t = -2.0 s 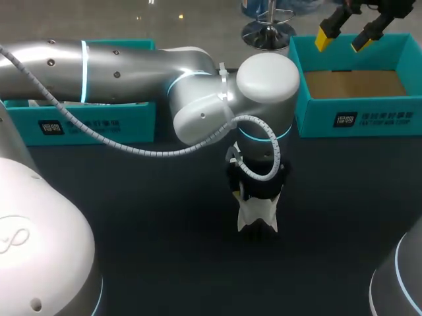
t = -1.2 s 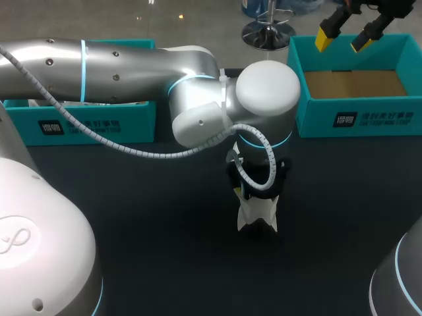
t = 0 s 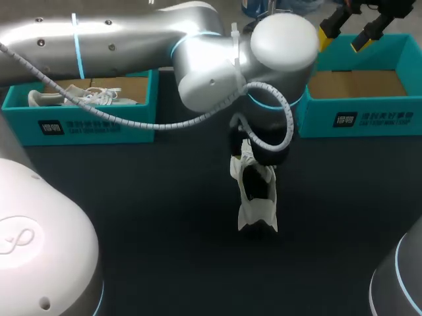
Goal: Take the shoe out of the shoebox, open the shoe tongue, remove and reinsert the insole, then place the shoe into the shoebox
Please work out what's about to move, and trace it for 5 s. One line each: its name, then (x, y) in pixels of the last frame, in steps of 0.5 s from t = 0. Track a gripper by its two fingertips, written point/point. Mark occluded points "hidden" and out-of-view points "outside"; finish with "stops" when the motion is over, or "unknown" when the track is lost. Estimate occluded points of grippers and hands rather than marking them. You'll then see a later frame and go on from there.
robot's left gripper: (274, 151)/(240, 156) (260, 140)/(243, 142) (255, 170)/(255, 170) (248, 177)/(248, 177) (254, 172)/(235, 181) (258, 168)/(230, 185) (247, 177)/(230, 203) (243, 180)/(232, 207) (255, 194)/(252, 225) (254, 201)/(254, 231) (256, 205)/(257, 231)
robot's right gripper: (320, 49)/(352, 49) (320, 49)/(352, 49) (320, 49)/(352, 49) (320, 49)/(352, 49) (351, 42)/(381, 42) (364, 47)/(391, 47) stops

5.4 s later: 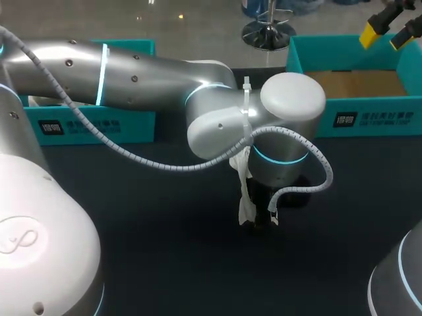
white sneaker with black logo: (254, 178) (247, 171) (245, 161) (235, 141) (193, 88) (145, 68) (123, 68) (100, 55) (68, 32) (60, 29) (51, 27)
robot's left gripper: (258, 218)/(258, 226) (259, 219)/(259, 224) (254, 211)/(254, 215) (246, 194)/(246, 198) (198, 135)/(198, 138) (152, 112)/(152, 115) (128, 109)/(128, 112) (107, 97)/(107, 100) (70, 65)/(69, 67) (52, 58)/(52, 60) (51, 55)/(51, 57)

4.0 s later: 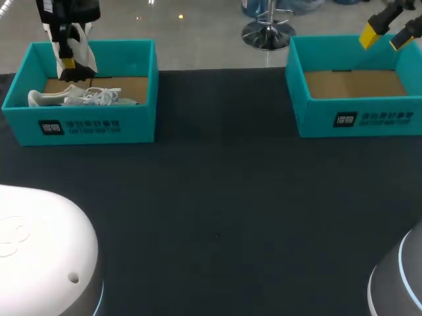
white sneaker with black logo: (68, 32) (60, 29) (51, 27) (50, 26) (59, 31) (67, 42) (76, 57) (76, 58) (71, 59) (75, 53) (85, 61)
robot's left gripper: (70, 65)/(69, 67) (52, 58)/(52, 60) (51, 55)/(51, 57) (49, 57)/(48, 59) (36, 56)/(33, 57) (23, 60)/(19, 61) (21, 59)/(17, 58) (18, 48)/(14, 46) (16, 48)/(12, 47) (22, 44)/(18, 42) (35, 54)/(31, 53)

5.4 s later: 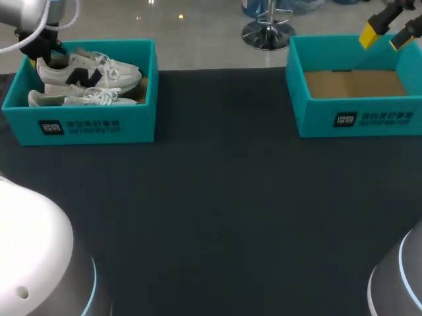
white sneaker with black logo: (90, 74) (88, 80) stops
robot's left gripper: (40, 69)/(36, 67) (39, 75)/(36, 73) (55, 66)/(33, 56) (57, 51)/(26, 42) (48, 48)/(14, 39) (48, 50)/(14, 43) (42, 72)/(8, 69) (49, 97)/(17, 96) (54, 102)/(23, 102) (48, 102)/(28, 103) (40, 102)/(37, 102)

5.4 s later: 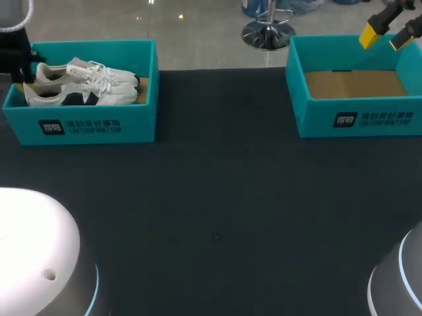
white sneaker with black logo: (81, 97) (69, 75) (65, 56) (78, 63) (111, 82) (144, 101) (189, 142) (207, 163) stops
robot's left gripper: (29, 91)/(26, 91) (7, 64)/(3, 64) (2, 42)/outside (2, 41)/outside (11, 42)/(7, 42) (72, 74)/(69, 73) (122, 126)/(118, 126) (140, 146)/(136, 145) stops

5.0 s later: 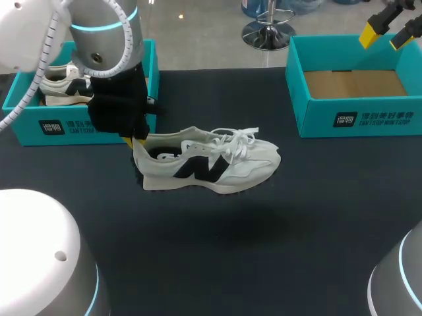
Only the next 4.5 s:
white sneaker with black logo: (206, 162) (214, 166) (224, 190) (227, 205) (226, 210) stops
robot's left gripper: (139, 146)/(136, 146) (148, 153)/(144, 152) (166, 177)/(162, 177) (170, 193)/(167, 193) (170, 201)/(167, 201) (188, 191)/(158, 189) (151, 179)/(113, 192) (133, 181)/(99, 203) (137, 178)/(109, 206) (128, 176)/(117, 214)

